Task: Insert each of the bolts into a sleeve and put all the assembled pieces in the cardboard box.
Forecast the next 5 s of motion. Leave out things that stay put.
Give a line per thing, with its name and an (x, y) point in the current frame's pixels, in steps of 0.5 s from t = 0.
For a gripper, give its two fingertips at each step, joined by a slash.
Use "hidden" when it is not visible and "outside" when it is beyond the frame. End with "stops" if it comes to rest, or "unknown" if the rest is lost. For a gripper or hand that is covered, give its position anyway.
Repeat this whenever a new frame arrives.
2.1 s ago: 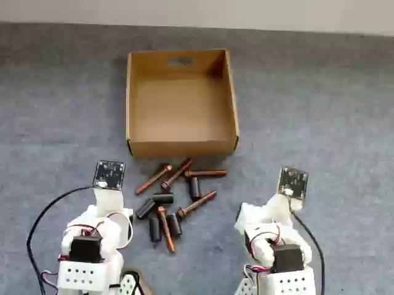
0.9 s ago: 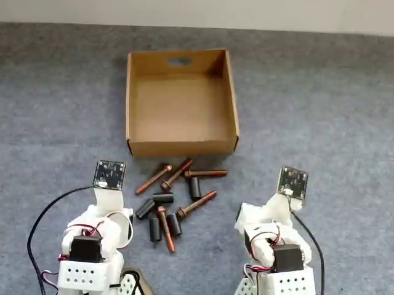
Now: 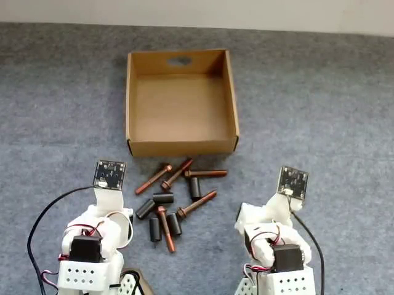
right gripper: (249, 220)/(253, 221) (249, 220)/(253, 221) (249, 220)/(253, 221) (249, 220)/(253, 221) (246, 215)/(251, 216) (212, 154)/(217, 153) (215, 127)/(220, 125) (206, 150)/(215, 147) (192, 187)/(208, 180) (188, 191)/(202, 185) (193, 190)/(203, 186)

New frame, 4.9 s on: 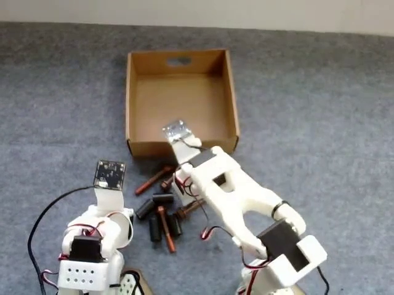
left gripper: (111, 220)/(116, 220) (111, 220)/(116, 220) (111, 220)/(116, 220) (111, 220)/(116, 220) (111, 220)/(116, 220) (111, 220)/(116, 220) (101, 209)/(106, 209) (50, 159)/(54, 159) (15, 145)/(17, 142) (90, 163)/(99, 169) (127, 171)/(137, 180)
right gripper: (190, 191)/(201, 186) (204, 187)/(214, 184) (255, 216)/(267, 216) (255, 221)/(266, 219) (254, 222)/(268, 220) (258, 208)/(275, 208) (246, 198)/(261, 198) stops

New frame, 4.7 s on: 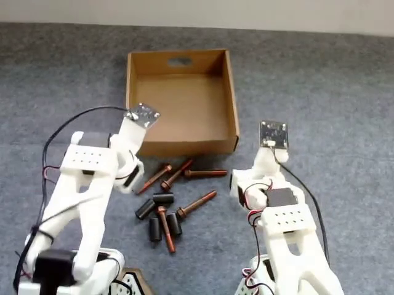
black sleeve: hidden hidden hidden hidden hidden hidden hidden hidden (237, 172) (232, 156) (232, 146)
copper bolt: (154, 179) hidden hidden hidden hidden (111, 197) (119, 194) (121, 194) hidden (180, 116) (224, 116)
left gripper: (120, 170)/(132, 180) (131, 172)/(141, 180) (142, 174)/(149, 181) (152, 176)/(157, 181) (125, 187)/(130, 192) (112, 191)/(117, 197) (119, 187)/(125, 194) (124, 181)/(129, 186) (138, 148)/(144, 152) (178, 109)/(188, 113) (223, 108)/(234, 112)
right gripper: (247, 199)/(259, 200) (247, 199)/(259, 200) (247, 199)/(259, 200) (247, 199)/(259, 200) (247, 199)/(259, 200) (247, 199)/(259, 200) (247, 199)/(259, 200) (242, 190)/(254, 190) (230, 168)/(243, 168) (224, 152)/(239, 150) (224, 144)/(239, 142)

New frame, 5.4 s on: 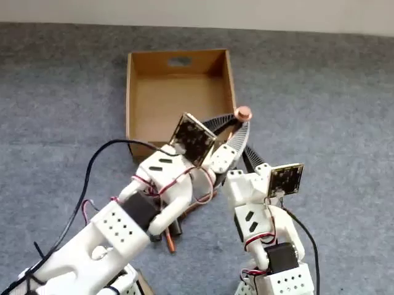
copper bolt: (237, 125) (244, 122) (242, 117) (240, 116) (237, 115) (231, 118) (238, 112) (238, 112) (239, 112) (242, 117) (240, 126)
left gripper: (237, 116)/(248, 121) (245, 112)/(256, 117) (242, 107)/(253, 111) (240, 106)/(251, 110) (238, 105)/(249, 109) (233, 109)/(244, 113) (240, 104)/(251, 108) (240, 104)/(250, 108) (241, 104)/(252, 109) (243, 108)/(254, 113) (240, 117)/(251, 122)

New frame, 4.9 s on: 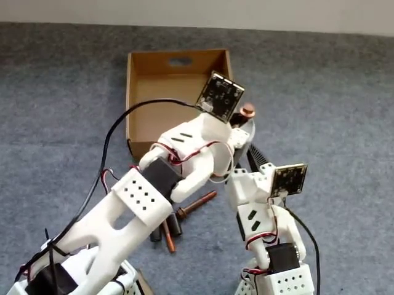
black sleeve: hidden hidden (237, 147) (237, 149) (237, 157) (243, 160) hidden hidden (205, 111) hidden (211, 123)
copper bolt: (240, 124) (238, 133) (236, 146) (236, 148) (236, 157) (239, 156) (229, 133) (213, 116) (207, 120) (209, 125) (210, 126)
left gripper: (241, 116)/(252, 120) (234, 122)/(247, 127) (198, 121)/(222, 126) (115, 135)/(137, 136) (94, 175)/(107, 175) (96, 184)/(109, 184) (99, 187)/(111, 187) stops
right gripper: (228, 144)/(246, 143) (228, 144)/(246, 144) (228, 143)/(246, 143) (227, 144)/(246, 145) (228, 152)/(247, 153) (232, 150)/(250, 148) (222, 124)/(236, 123) (206, 108)/(219, 106) (200, 113)/(212, 111) (202, 120)/(215, 118) (202, 116)/(219, 114)

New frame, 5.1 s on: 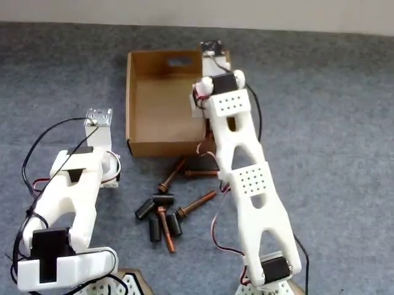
left gripper: (100, 189)/(112, 189) (100, 189)/(112, 189) (100, 189)/(112, 189) (100, 189)/(112, 189) (100, 189)/(112, 189) (99, 189)/(112, 189) (98, 190)/(111, 189) (97, 190)/(110, 189) (93, 190)/(105, 188) (88, 190)/(100, 187) (82, 190)/(94, 186)
right gripper: (202, 116)/(219, 113) (222, 98)/(238, 96) (235, 102)/(250, 102) (230, 109)/(244, 109) (226, 113)/(239, 114) (219, 126)/(233, 126) (210, 148)/(225, 145) (201, 170)/(217, 163) (189, 182)/(203, 175) (176, 193)/(188, 184) (163, 204)/(173, 194)

